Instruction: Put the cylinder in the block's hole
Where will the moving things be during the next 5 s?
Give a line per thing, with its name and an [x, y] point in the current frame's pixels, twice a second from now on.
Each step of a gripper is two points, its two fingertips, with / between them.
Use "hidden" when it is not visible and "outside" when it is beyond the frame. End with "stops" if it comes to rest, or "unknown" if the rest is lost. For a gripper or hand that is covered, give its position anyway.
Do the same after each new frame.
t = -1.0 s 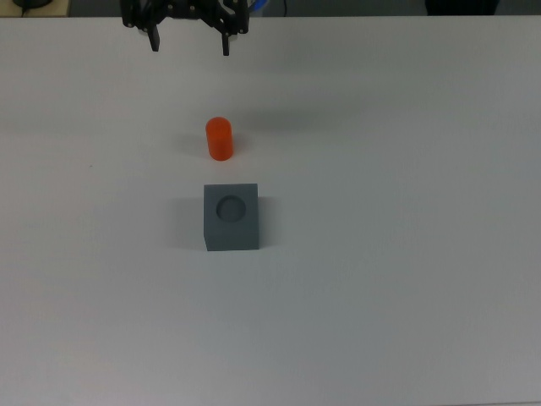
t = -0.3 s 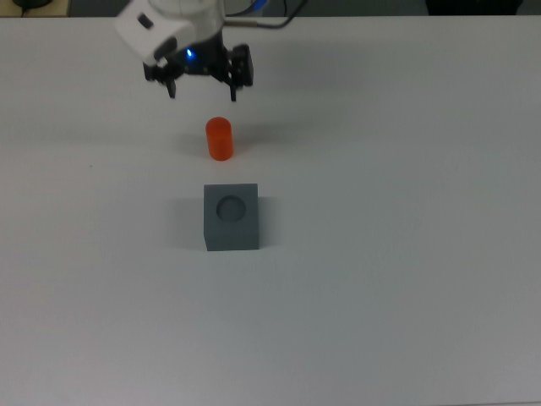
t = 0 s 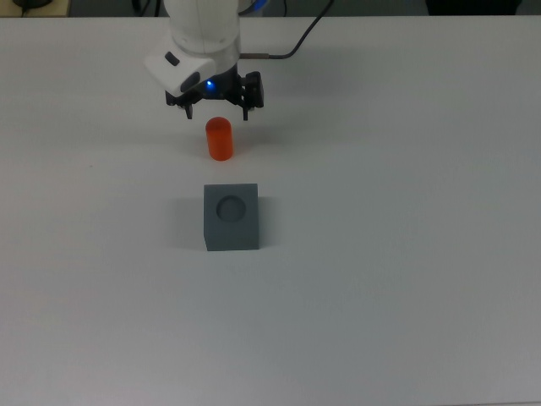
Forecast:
orange cylinder: [220, 139] [220, 139] [218, 140] [212, 136] [219, 171] [227, 195] stops
gripper: [193, 115]/[244, 116] [202, 132]/[248, 132] [207, 136]/[232, 137] [195, 120]/[225, 121] [210, 176]/[240, 178] [217, 191]/[246, 193] [218, 194]/[247, 195] [209, 190]/[246, 192] [195, 166]/[251, 173] [183, 86]/[245, 91] [181, 69]/[244, 71]

